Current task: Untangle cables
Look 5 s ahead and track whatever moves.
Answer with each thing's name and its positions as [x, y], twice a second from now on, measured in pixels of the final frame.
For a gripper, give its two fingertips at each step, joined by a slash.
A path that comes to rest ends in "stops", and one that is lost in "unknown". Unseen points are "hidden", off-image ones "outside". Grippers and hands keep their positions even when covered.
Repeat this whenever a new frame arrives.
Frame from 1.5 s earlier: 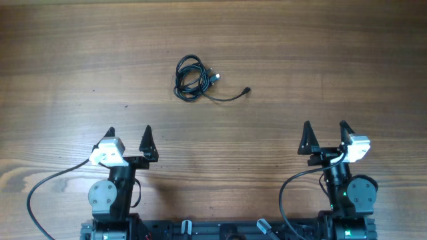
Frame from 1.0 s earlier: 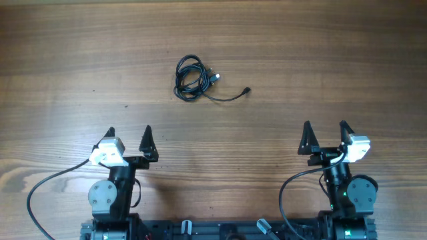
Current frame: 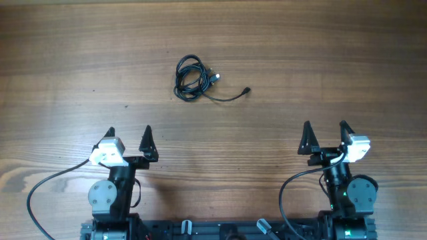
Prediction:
robot's left gripper: [114, 128]/[148, 126] [114, 128]/[148, 126] [114, 128]/[148, 126] [114, 128]/[148, 126] [114, 128]/[148, 126] [114, 128]/[148, 126] [114, 128]/[148, 126] [114, 128]/[148, 126] [112, 126]/[147, 125] [111, 102]/[148, 105] [139, 38]/[174, 39]
robot's right gripper: [307, 123]/[341, 122] [307, 123]/[341, 122] [307, 123]/[341, 122] [307, 123]/[341, 122] [307, 123]/[341, 122] [307, 123]/[341, 122] [307, 123]/[341, 122] [308, 122]/[341, 122] [296, 126]/[328, 120] [302, 103]/[337, 97] [294, 73]/[328, 65]

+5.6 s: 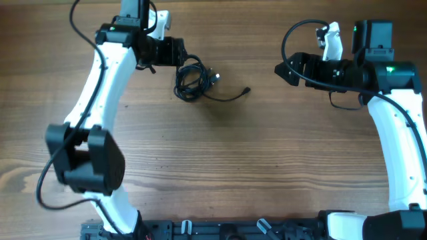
tangled black cable bundle: [196, 81] [196, 81] [199, 74] [201, 67] [203, 60] [204, 83] [197, 102] [201, 106] [197, 105] [201, 108] [205, 111]
robot's left gripper: [163, 56]/[187, 56] [174, 65]/[187, 65] [183, 65]/[183, 65] [170, 48]/[170, 48] [183, 53]/[183, 53] [186, 76]/[186, 76] [179, 94]/[179, 94] [182, 96]/[182, 96] [177, 97]/[177, 97] [169, 101]/[178, 86] [164, 89]/[164, 89]
robot's right gripper: [277, 70]/[302, 74] [277, 69]/[303, 73] [278, 66]/[303, 71] [247, 65]/[269, 67] [235, 67]/[252, 71] [227, 77]/[245, 73] [227, 103]/[242, 92] [209, 131]/[216, 111] [207, 119]/[218, 101] [206, 105]/[206, 105] [216, 114]/[217, 114]

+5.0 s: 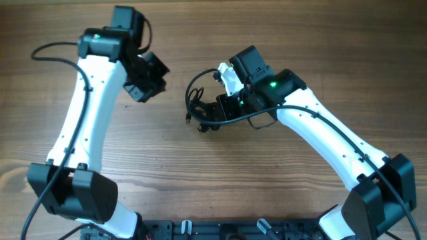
tangled black cable bundle: [205, 111] [209, 105] [210, 103] [210, 103] [211, 99] [206, 91] [204, 89] [204, 95] [214, 97] stops
robot's left gripper: [164, 89]/[164, 89] [197, 87]/[198, 86] [197, 91]/[212, 80] [204, 92]/[213, 84] [210, 87]/[211, 86] [199, 81]/[199, 81] [172, 66]/[172, 66] [175, 90]/[175, 90] [179, 100]/[192, 94] [206, 99]/[215, 87] [210, 92]/[210, 92]
robot's right gripper: [216, 114]/[217, 114] [221, 105]/[221, 105] [221, 104]/[221, 104] [221, 104]/[221, 104] [221, 103]/[221, 103] [223, 101]/[223, 101] [219, 97]/[220, 97] [227, 103]/[227, 103] [233, 102]/[233, 102] stops

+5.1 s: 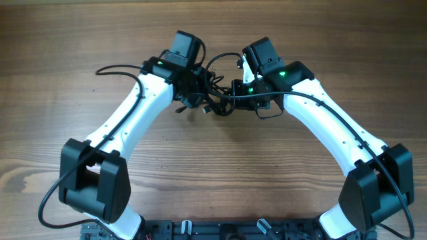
tangled black cable bundle: [215, 98] [215, 100] [214, 101] [215, 101] [215, 102] [215, 107] [218, 104] [218, 105] [217, 103] [211, 91] [206, 88]
robot's left gripper: [208, 90]/[208, 90] [176, 83]/[176, 83] [139, 90]/[150, 79] [189, 85]/[197, 76] [219, 87]/[226, 78] [218, 95]/[225, 87] [205, 88]/[213, 79] [220, 100]/[229, 90] [221, 91]/[221, 90] [208, 79]/[208, 79] [178, 59]/[178, 59]

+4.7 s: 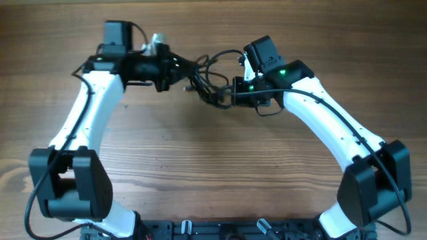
tangled black cable bundle: [207, 84] [205, 91] [203, 98] [202, 105] [207, 99] [211, 99] [218, 105] [237, 106] [245, 106] [247, 101] [249, 94]
robot's left gripper: [198, 69]/[198, 69] [175, 59]/[175, 59] [154, 100]/[154, 99] [169, 105]/[170, 104] [171, 102]/[173, 101] [175, 100]/[176, 99] [170, 106]/[172, 104] [160, 100]/[167, 94] [211, 76]/[227, 70] [220, 96]/[234, 94] [228, 96]/[230, 96]
robot's right gripper: [233, 99]/[234, 99] [234, 99]/[235, 99] [236, 102]/[237, 102] [243, 100]/[243, 100] [255, 93]/[256, 93] [268, 94]/[269, 95] [273, 99]/[273, 99] [263, 90]/[277, 94] [292, 63]/[316, 75] stops

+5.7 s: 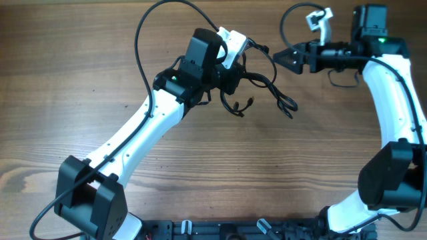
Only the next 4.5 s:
tangled black cable bundle: [254, 83] [251, 79] [244, 73] [234, 77] [227, 85] [221, 91] [221, 78] stops
robot's left gripper: [241, 67]/[242, 68] [237, 67]/[238, 67] [221, 55]/[222, 55] [213, 61]/[214, 60] [202, 75]/[203, 74] [202, 73]/[203, 73] [209, 55]/[210, 56] [210, 51]/[211, 52] [210, 52]/[211, 52] [205, 59]/[206, 59]
robot's right gripper: [274, 58]/[288, 54] [274, 57]/[274, 57] [274, 53]/[274, 53] [234, 82]/[234, 82] [243, 66]/[260, 63] [244, 60]/[260, 67] [249, 59]/[261, 70] [250, 59]/[259, 72] [247, 66]/[248, 68] [259, 53]/[260, 53]

